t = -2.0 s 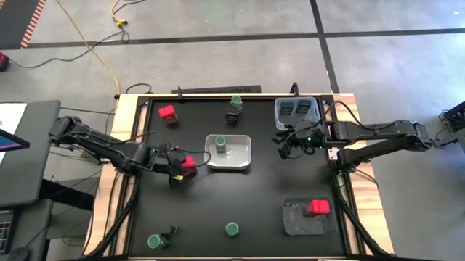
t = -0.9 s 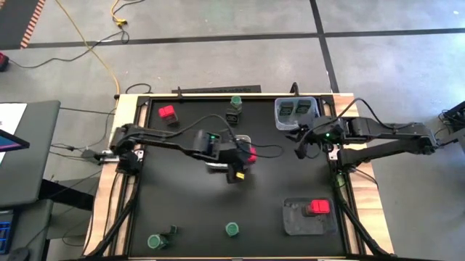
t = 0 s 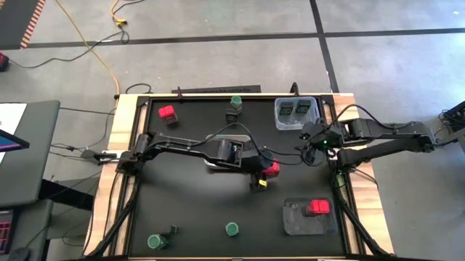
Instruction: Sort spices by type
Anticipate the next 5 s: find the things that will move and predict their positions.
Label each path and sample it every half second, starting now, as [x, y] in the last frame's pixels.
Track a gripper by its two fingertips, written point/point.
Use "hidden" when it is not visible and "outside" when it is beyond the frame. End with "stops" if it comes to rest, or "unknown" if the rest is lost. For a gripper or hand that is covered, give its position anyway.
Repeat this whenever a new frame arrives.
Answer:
robot's right gripper: [294, 149]/[300, 138] [284, 163]/[287, 148] [272, 175]/[270, 159] [267, 175]/[264, 159] [263, 174]/[260, 157] [261, 171]/[260, 154] [265, 174]/[262, 158] stops

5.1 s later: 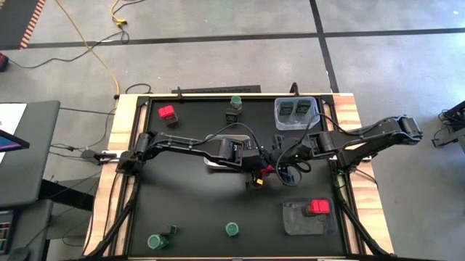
red-lidded spice jar: [266, 171] [266, 170] [270, 159] [268, 152] [276, 150] [284, 149] [262, 170] [282, 197] [291, 203] [301, 210] [298, 209]
robot's left gripper: [260, 161]/[262, 172] [259, 157]/[262, 172] [244, 147]/[246, 162] [250, 150]/[251, 166] [249, 153]/[250, 169] [230, 143]/[232, 159] [204, 153]/[205, 170] [201, 161]/[201, 176] stops
robot's right gripper: [267, 172]/[265, 160] [268, 172]/[266, 159] [275, 165]/[275, 152] [271, 154]/[273, 143] [272, 143]/[275, 133] [289, 152]/[292, 141] [269, 175]/[270, 162] [287, 203]/[287, 188] [309, 210]/[308, 195] [305, 215]/[305, 201] [301, 216]/[301, 202]

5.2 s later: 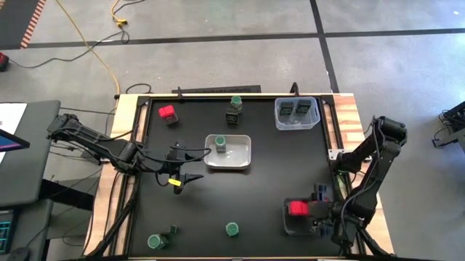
robot's left gripper: [203, 161]/[203, 176] [203, 161]/[203, 176] [203, 161]/[203, 176] [203, 161]/[203, 176] [203, 161]/[203, 176] [203, 161]/[203, 176] [203, 161]/[203, 176] [203, 161]/[203, 176] [203, 161]/[203, 176] [203, 150]/[207, 161] [216, 123]/[223, 133]
robot's right gripper: [301, 215]/[301, 201] [300, 215]/[299, 201] [300, 215]/[300, 202] [300, 216]/[300, 202] [301, 214]/[300, 200] [301, 215]/[300, 198] [304, 210]/[304, 193] [300, 199]/[303, 182] [274, 183]/[284, 173] [273, 174]/[284, 165] [286, 156]/[297, 147]

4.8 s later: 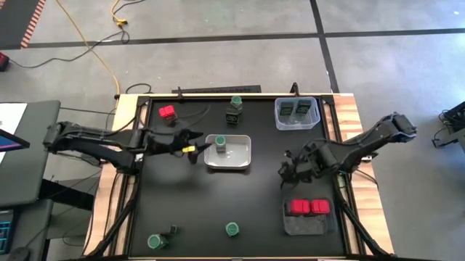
robot's left gripper: [206, 133]/[212, 144] [229, 105]/[238, 113] [235, 85]/[245, 92] [238, 87]/[246, 94] [236, 92]/[243, 100] [235, 95]/[242, 103] [235, 97]/[242, 106] [235, 97]/[241, 105] [235, 97]/[241, 105] [234, 101]/[241, 109] [235, 101]/[242, 109]
robot's right gripper: [282, 163]/[293, 153] [288, 145]/[297, 137] [290, 140]/[298, 132] [290, 139]/[298, 133] [290, 137]/[299, 132] stops

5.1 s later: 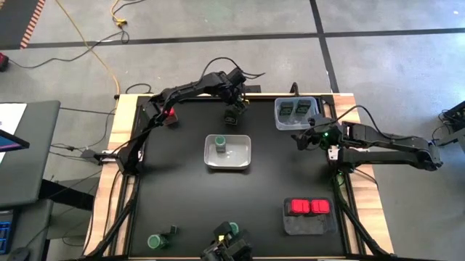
green-lidded spice jar: [238, 104] [238, 104] [239, 103] [242, 97] [247, 116] [237, 137] [235, 143] stops
robot's left gripper: [236, 101]/[242, 109] [237, 101]/[242, 108] [237, 101]/[241, 106] [241, 87]/[247, 93] [247, 109]/[249, 118] [240, 134]/[240, 143] [234, 139]/[233, 148] [239, 140]/[237, 149] [238, 142]/[236, 150] [237, 140]/[236, 149] [237, 138]/[236, 147]

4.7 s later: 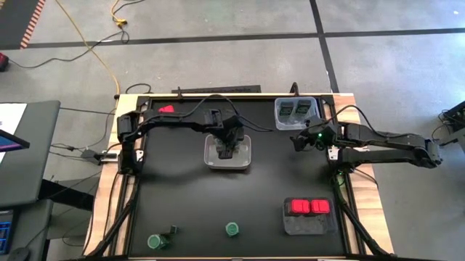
robot's left gripper: [237, 140]/[236, 149] [237, 139]/[236, 147] [237, 138]/[236, 148] [237, 136]/[237, 147] [233, 135]/[232, 145] [228, 129]/[227, 140] [205, 132]/[206, 143] [180, 141]/[180, 152] [176, 143]/[177, 153] stops
robot's right gripper: [289, 137]/[299, 133] [289, 137]/[299, 133] [289, 137]/[299, 133] [289, 137]/[299, 133] [289, 137]/[299, 133] [289, 137]/[299, 133] [282, 131]/[291, 128] [254, 115]/[260, 109] [225, 104]/[235, 95] [226, 112]/[232, 102] [227, 119]/[231, 108]

